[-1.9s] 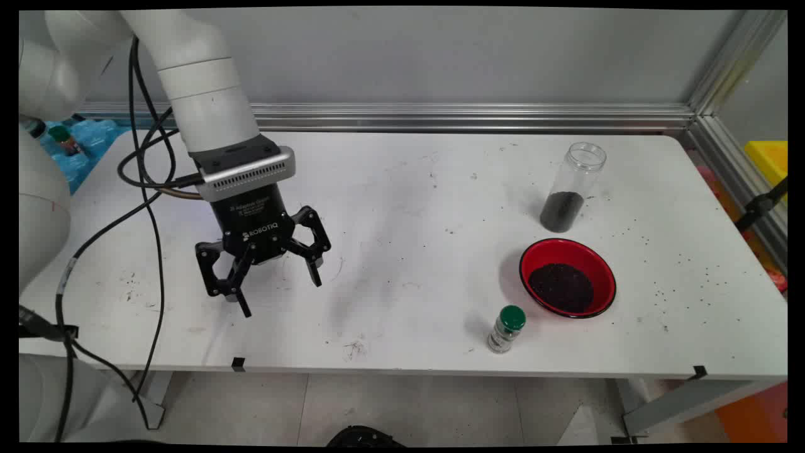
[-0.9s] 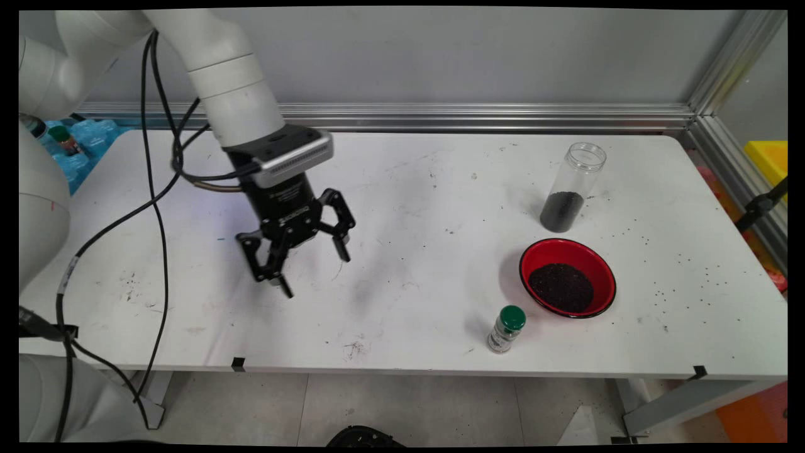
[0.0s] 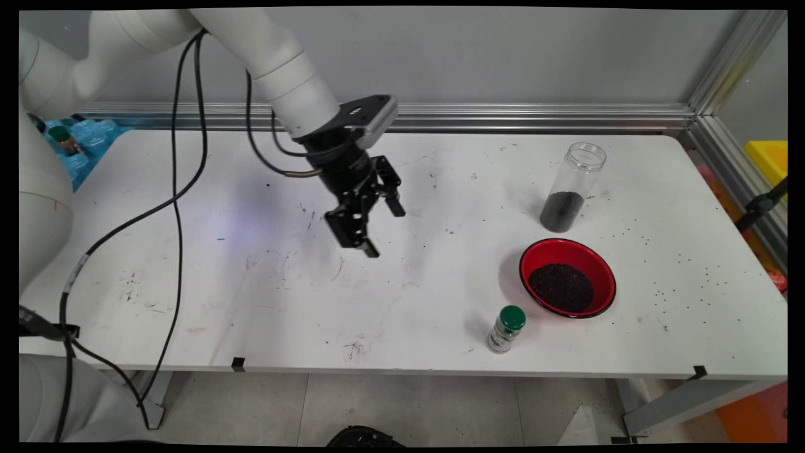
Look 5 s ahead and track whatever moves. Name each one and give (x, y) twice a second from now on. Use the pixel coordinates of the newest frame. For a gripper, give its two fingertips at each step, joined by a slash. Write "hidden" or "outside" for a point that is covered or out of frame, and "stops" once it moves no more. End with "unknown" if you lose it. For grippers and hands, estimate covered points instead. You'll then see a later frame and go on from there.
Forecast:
black two-finger gripper: (376, 255)/(402, 215) (415, 240)/(428, 200) (453, 234)/(457, 195) (483, 230)/(481, 193) (509, 226)/(502, 191) (530, 225)/(521, 190) (549, 225)/(538, 191) (562, 225)/(551, 192) (570, 225)/(558, 192) (574, 221)/(564, 193) (574, 219)/(565, 195)

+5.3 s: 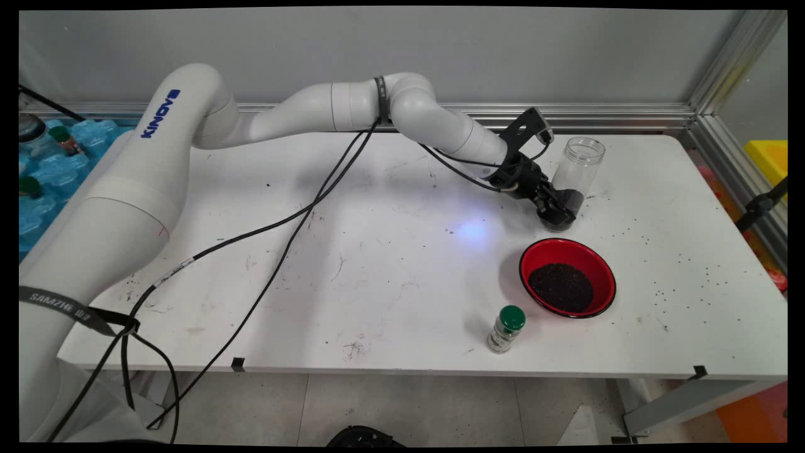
clear plastic jar: (572, 184) (583, 173) (598, 158) (608, 153) (614, 157) (605, 174) (597, 192) (588, 208) (581, 211) (582, 210) (586, 206)
black two-finger gripper: (574, 219)/(565, 195) (583, 209)/(574, 185) (593, 196)/(585, 173) (598, 192)/(597, 165) (599, 193)/(609, 161) (590, 199)/(608, 170) (582, 205)/(607, 179) (574, 211)/(606, 188) (574, 206)/(606, 190) (578, 199)/(610, 188) (590, 191)/(618, 182)

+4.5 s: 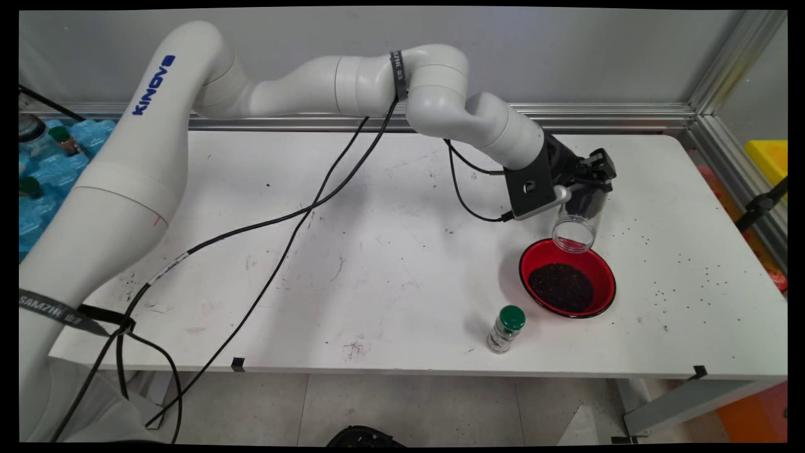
clear plastic jar: (582, 210) (586, 206) (591, 201) (599, 196) (604, 193) (607, 192) (610, 190) (615, 189) (620, 189) stops
black two-finger gripper: (579, 199)/(610, 187) (591, 190)/(619, 181) (603, 183)/(629, 177) (614, 177)/(640, 173) (622, 174)/(646, 170) (626, 171)/(651, 168) (631, 169)/(655, 165) (638, 169)/(661, 165) (642, 169)/(666, 166) stops

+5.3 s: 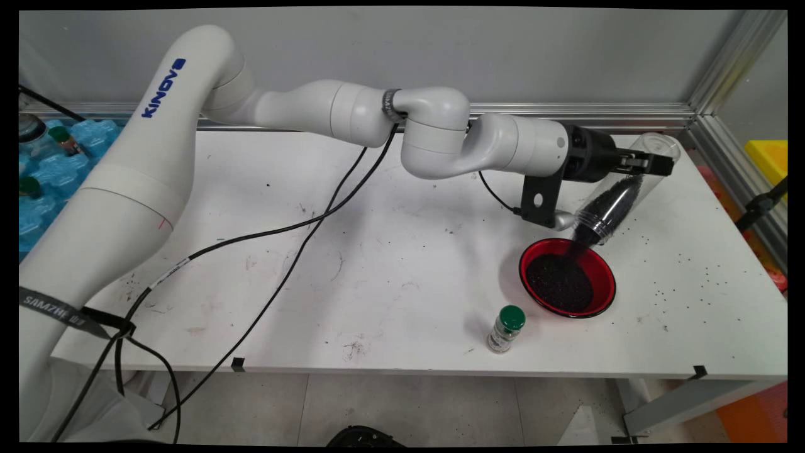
black two-finger gripper: (648, 171)/(672, 167) (649, 173)/(673, 169) (650, 175)/(674, 171) (653, 175)/(677, 171) (657, 172)/(680, 169) (661, 170)/(685, 167) (663, 168)/(686, 165) (664, 167)/(688, 163) (656, 164)/(681, 160) (645, 162)/(670, 156) (633, 159)/(659, 153)

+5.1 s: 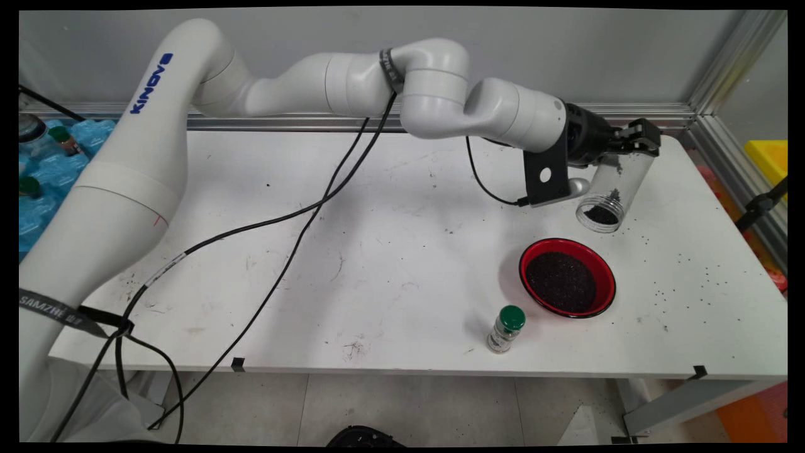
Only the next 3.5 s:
clear plastic jar: (619, 179) (609, 181) (605, 172) (604, 152) (604, 137) (598, 143) (592, 150) (587, 155)
black two-finger gripper: (631, 159)/(658, 152) (608, 166)/(641, 155) (590, 171)/(623, 151) (580, 171)/(601, 141) (585, 169)/(590, 137) (583, 179)/(583, 150) (581, 190)/(577, 162) (580, 199)/(571, 171)

